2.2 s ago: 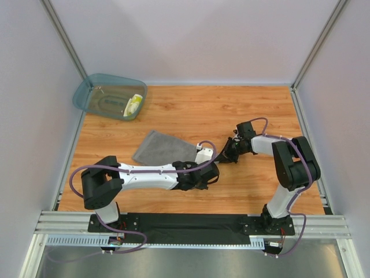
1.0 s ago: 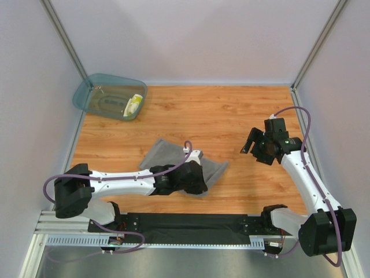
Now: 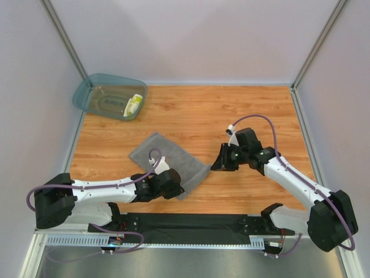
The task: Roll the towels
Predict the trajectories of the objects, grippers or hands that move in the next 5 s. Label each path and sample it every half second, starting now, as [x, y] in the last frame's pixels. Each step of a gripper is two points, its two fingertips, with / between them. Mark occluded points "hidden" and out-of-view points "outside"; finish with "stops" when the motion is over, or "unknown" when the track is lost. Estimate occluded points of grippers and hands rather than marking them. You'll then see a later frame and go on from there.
grey towel: [169, 164] [163, 163] [160, 162] [159, 161] [158, 160] [158, 160] [158, 160] [158, 160] [157, 160] [154, 158] [154, 158]
robot's left gripper: [183, 190]/[183, 190] [173, 191]/[173, 191] [173, 189]/[173, 189] [171, 188]/[171, 188] [163, 192]/[168, 188] [159, 179]/[166, 178] [178, 184]/[185, 186] [169, 185]/[176, 187] [169, 187]/[178, 190] [169, 188]/[178, 191] [170, 189]/[170, 189]
robot's right gripper: [211, 168]/[213, 169] [196, 177]/[198, 177] [185, 178]/[186, 178] [186, 171]/[187, 171] [185, 171]/[185, 171] [185, 171]/[185, 171] [185, 171]/[185, 171] [185, 171]/[185, 171] [183, 170]/[183, 170] [179, 163]/[179, 163] [184, 158]/[184, 158]

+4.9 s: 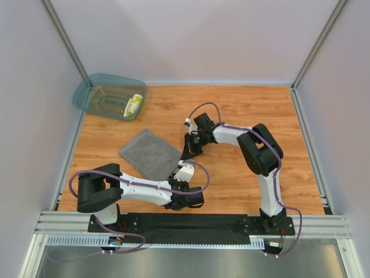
grey towel: [154, 158] [156, 159] [168, 173] [174, 176] [173, 176] [170, 175] [168, 175] stops
robot's left gripper: [169, 188]/[171, 189] [171, 189]/[171, 189] [186, 199]/[186, 199] [195, 199]/[195, 199] [190, 198]/[190, 198] [186, 195]/[186, 195] [185, 195]/[185, 195] [183, 195]/[184, 194] [169, 186]/[174, 186] [184, 194]/[189, 197] [186, 194]/[190, 196]
robot's right gripper: [182, 159]/[182, 159] [196, 153]/[196, 153] [217, 141]/[218, 141] [220, 155]/[223, 156] [204, 174]/[209, 175] [196, 178]/[205, 179] [190, 178]/[198, 180] [189, 179]/[191, 179] [191, 176]/[193, 176] stops

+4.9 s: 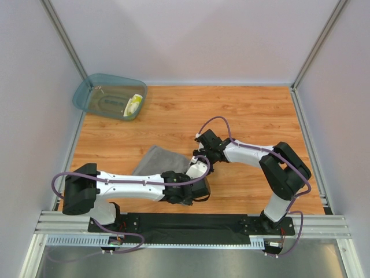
robot's left gripper: [185, 194]/[190, 196] [189, 194]/[194, 197] [181, 195]/[187, 198] [181, 195]/[190, 200] [180, 196]/[191, 201] [183, 195]/[187, 197] [187, 195]/[190, 196] [190, 204]/[190, 204] [187, 207]/[191, 209] [188, 200]/[193, 204] [179, 197]/[185, 203]
robot's right gripper: [191, 178]/[194, 178] [191, 178]/[194, 178] [191, 178]/[194, 178] [191, 177]/[194, 178] [192, 177]/[195, 177] [194, 176]/[197, 177] [202, 175]/[209, 177] [221, 165]/[228, 166] stops

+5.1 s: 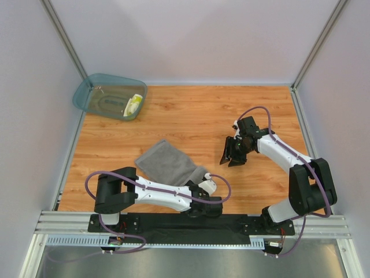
grey towel: [169, 167] [167, 165] [175, 175] [187, 179] [183, 175] [179, 172] [177, 171] [176, 171] [177, 171] [176, 170] [174, 170]
robot's left gripper: [177, 196]/[186, 205] [175, 199]/[177, 201] [188, 202]/[189, 204] [194, 198]/[195, 199] [189, 190]/[191, 189] [185, 190]/[186, 189] [184, 189]/[184, 189] [171, 181]/[180, 180] [174, 178]/[185, 184] [181, 184]/[192, 192] [183, 187]/[194, 197]
robot's right gripper: [221, 163]/[228, 165] [221, 163]/[228, 165] [224, 165]/[232, 167] [222, 158]/[230, 160] [202, 169]/[212, 171] [195, 168]/[205, 171] [191, 171]/[198, 172] stops

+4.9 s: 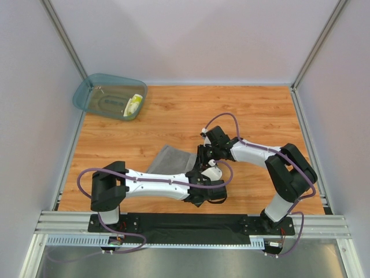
grey towel: [174, 170] [173, 169] [172, 168] [175, 168] [183, 170] [190, 171] [187, 170] [185, 169] [183, 167] stops
robot's left gripper: [184, 186]/[195, 196] [179, 189]/[190, 199] [180, 190]/[185, 193] [187, 190]/[191, 193] [187, 195]/[191, 197] [189, 190]/[192, 190] [188, 188]/[191, 187] [186, 188]/[189, 187] [173, 183]/[182, 182] [172, 177]/[183, 181] [176, 182]/[187, 188]
robot's right gripper: [194, 171]/[197, 172] [193, 171]/[196, 172] [193, 171]/[197, 172] [200, 169]/[208, 171] [217, 155]/[229, 158] [214, 159]/[226, 162] [197, 172]/[209, 174] [191, 171]/[200, 173] [190, 169]/[195, 170] stops

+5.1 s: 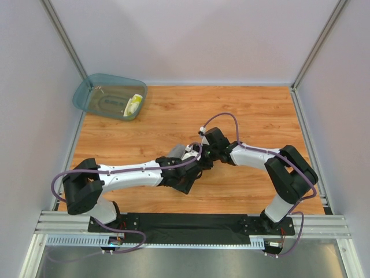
grey towel: [182, 166] [181, 164] [178, 163] [187, 167] [196, 180] [197, 177] [197, 172] [195, 168] [190, 166] [187, 166] [187, 166]
robot's left gripper: [176, 182]/[187, 188] [175, 179]/[186, 186] [177, 179]/[181, 181] [179, 185]/[184, 188] [182, 196]/[187, 198] [187, 195]/[192, 196] [187, 187]/[190, 185] [186, 184]/[189, 181] [184, 185]/[186, 182] [181, 187]/[185, 181] [167, 178]/[175, 176]
robot's right gripper: [187, 169]/[193, 169] [187, 167]/[193, 168] [186, 167]/[193, 167] [190, 167]/[201, 167] [207, 159]/[220, 161] [212, 150]/[226, 151] [206, 169]/[218, 171] [196, 167]/[207, 170] [187, 168]/[197, 171] [185, 168]/[190, 170] [185, 169]/[190, 170]

